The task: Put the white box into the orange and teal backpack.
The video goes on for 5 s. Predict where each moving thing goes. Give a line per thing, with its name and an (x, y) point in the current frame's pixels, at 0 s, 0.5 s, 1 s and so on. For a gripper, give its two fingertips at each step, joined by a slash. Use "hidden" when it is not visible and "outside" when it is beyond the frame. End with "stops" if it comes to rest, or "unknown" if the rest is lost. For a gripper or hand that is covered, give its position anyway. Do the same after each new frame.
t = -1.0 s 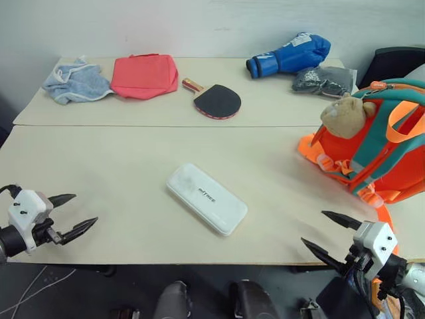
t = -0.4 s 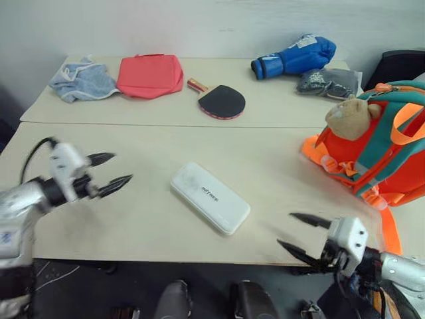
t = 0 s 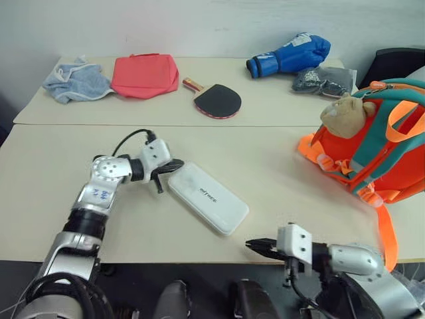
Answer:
white box: (209, 199) (212, 201) (215, 202) (218, 201) (221, 201) (219, 201) (219, 199) (214, 185) (207, 167) (200, 166) (177, 144)
orange and teal backpack: (379, 143) (379, 143) (379, 143) (379, 143) (379, 143) (379, 143) (379, 143) (379, 143) (379, 142) (369, 140) (327, 142)
beige plush keychain: (346, 117) (346, 117) (346, 117) (346, 117) (346, 117) (346, 117) (346, 117) (346, 117) (346, 116) (337, 117) (287, 132)
left gripper: (183, 161)/(184, 164) (184, 165)/(185, 167) (173, 177)/(173, 179) (157, 194)/(156, 195) (150, 198)/(144, 202) (184, 195)/(177, 201) (203, 197)/(196, 202) (204, 191)/(198, 191) (196, 181)/(190, 175) (190, 180)/(184, 174) (170, 162)/(163, 156)
right gripper: (246, 241)/(245, 245) (243, 230)/(243, 232) (252, 220)/(252, 222) (264, 209)/(264, 211) (272, 198)/(272, 200) (261, 196)/(261, 199) (258, 197)/(258, 200) (291, 205)/(282, 211) (380, 197)/(343, 206) (360, 141)/(328, 149) (314, 155)/(294, 162)

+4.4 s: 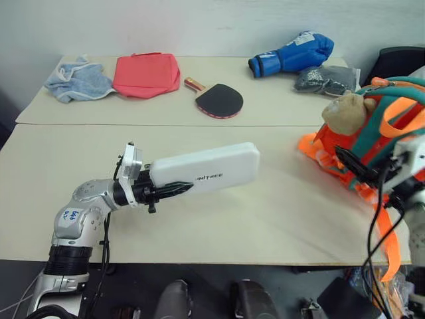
white box: (205, 170) (182, 148) (159, 126) (147, 120) (192, 124) hidden hidden hidden hidden hidden hidden
orange and teal backpack: (378, 140) (335, 141) (293, 143) (259, 145) (261, 143) (259, 143) (254, 142) (250, 141) (247, 143) (245, 142) (243, 141)
beige plush keychain: (347, 114) (297, 129) (247, 144) (208, 157) (201, 151) (196, 153) (190, 153) (187, 154) (194, 158) (194, 160) (181, 164)
left gripper: (194, 184)/(188, 178) (174, 166)/(168, 160) (154, 148)/(147, 141) (145, 143)/(138, 136) (181, 142)/(179, 129) (212, 138)/(211, 123) (197, 144)/(197, 123) (176, 163)/(177, 128) (193, 162)/(190, 140) (193, 155)/(187, 147) (178, 162)/(173, 152)
right gripper: (369, 138)/(335, 146) (323, 152)/(301, 159) (278, 166)/(266, 172) (242, 176)/(238, 181) (239, 174)/(236, 179) (234, 174)/(231, 179) (230, 171)/(227, 175) (230, 167)/(227, 171) (229, 168)/(226, 171) (230, 167)/(225, 171) (237, 164)/(227, 171)

